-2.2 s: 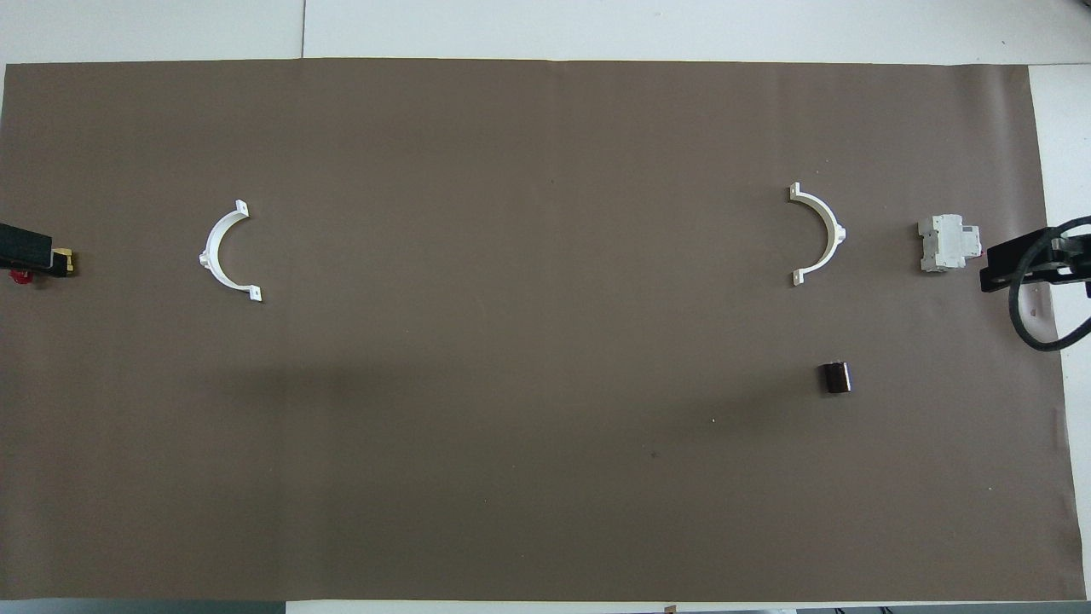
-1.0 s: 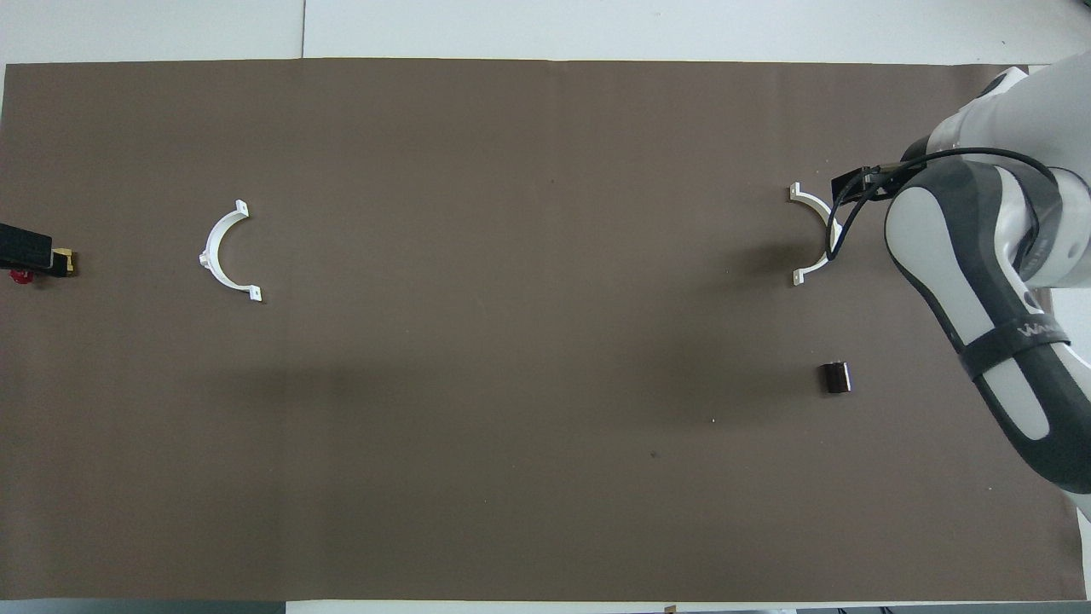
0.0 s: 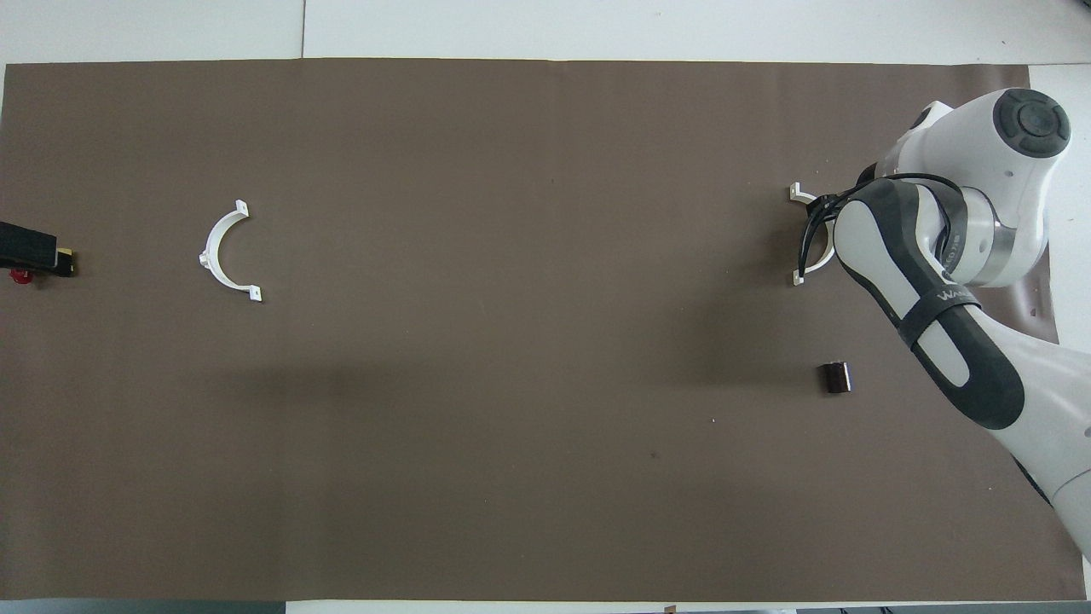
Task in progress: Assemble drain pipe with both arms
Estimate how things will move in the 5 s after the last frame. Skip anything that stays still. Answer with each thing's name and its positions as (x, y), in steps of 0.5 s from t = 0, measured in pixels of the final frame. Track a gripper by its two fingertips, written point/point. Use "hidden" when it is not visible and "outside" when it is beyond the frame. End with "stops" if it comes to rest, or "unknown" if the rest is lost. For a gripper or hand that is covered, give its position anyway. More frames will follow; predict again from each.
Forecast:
white half-ring pipe clamp: (228, 251) (228, 251) (228, 251) (228, 251) (228, 251) (230, 251) (222, 244) (201, 226) (243, 211) (348, 215) (443, 231)
white half-ring pipe clamp: (818, 234) (818, 234) (818, 234) (818, 234) (813, 236) (675, 227) (566, 237) (551, 253) (548, 262) stops
robot's left gripper: (57, 265)/outside (60, 258)/outside (141, 241)/(66, 246) (205, 244)/(143, 247) (228, 252)/(185, 257) (217, 256)/(204, 258) (206, 250)/(193, 252) (179, 232)/(166, 234) (208, 205)/(194, 206) (323, 213)/(309, 214) (432, 234)/(419, 235)
robot's right gripper: (852, 214)/(810, 222) (849, 226)/(815, 234) (849, 228)/(818, 235) (840, 232)/(817, 237) (828, 235)/(816, 237) (734, 199)/(720, 201) (565, 246)/(551, 247) (579, 253)/(566, 254) (573, 260)/(560, 262) (611, 233)/(562, 238) (807, 199)/(734, 206)

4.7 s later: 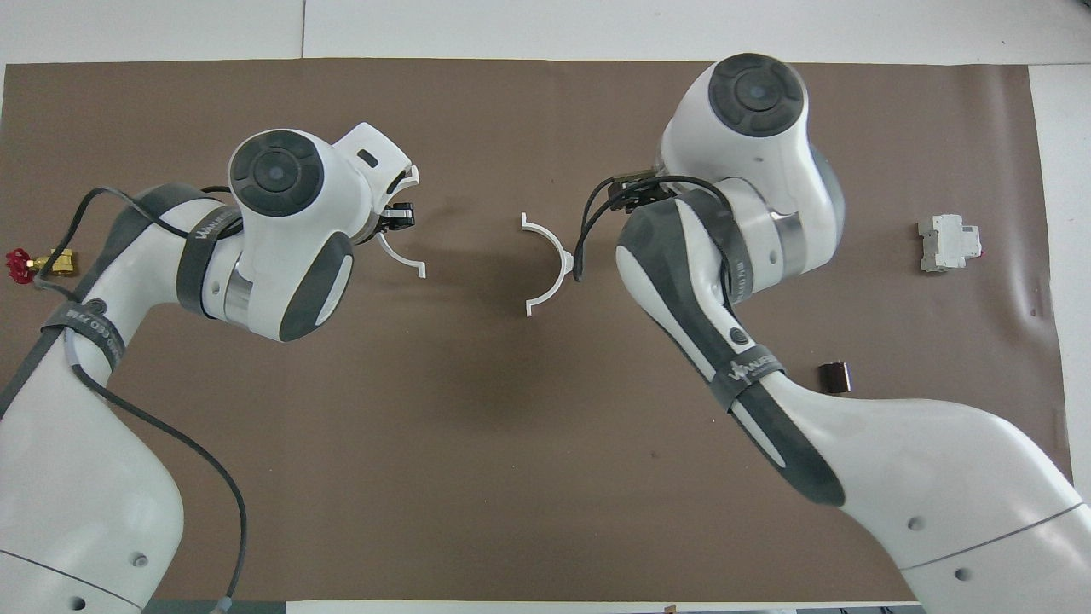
white half-ring pipe clamp: (397, 222) (463, 237) (489, 253) (498, 261) stops
robot's left gripper: (376, 223)/(362, 224) (450, 239)/(437, 240) (474, 256)/(462, 257) (483, 262)/(470, 263) (483, 263)/(470, 263) (484, 263)/(471, 264) (497, 274)/(466, 275) (511, 272)/(452, 274) (496, 250)/(437, 258) (427, 213)/(365, 226) (279, 213)/(210, 220)
robot's right gripper: (685, 203)/(621, 210) (883, 212)/(803, 222) (998, 237)/(912, 250) (1001, 266)/(916, 278) (1051, 279)/(959, 289) (1037, 278)/(946, 290) (1032, 278)/(940, 290) (1029, 277)/(938, 290) (1032, 275)/(940, 288) (1048, 274)/(956, 285) (1057, 271)/(965, 280)

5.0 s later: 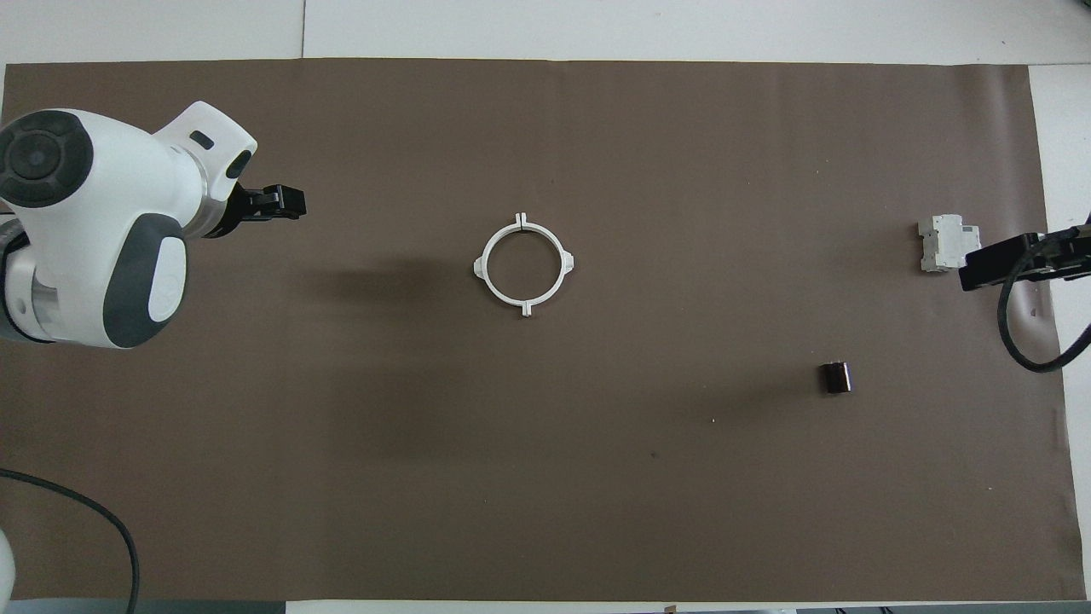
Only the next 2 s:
robot's left gripper: (285, 210)/(216, 219) (175, 238)/(99, 242) (62, 253)/outside (51, 263)/outside (61, 271)/outside

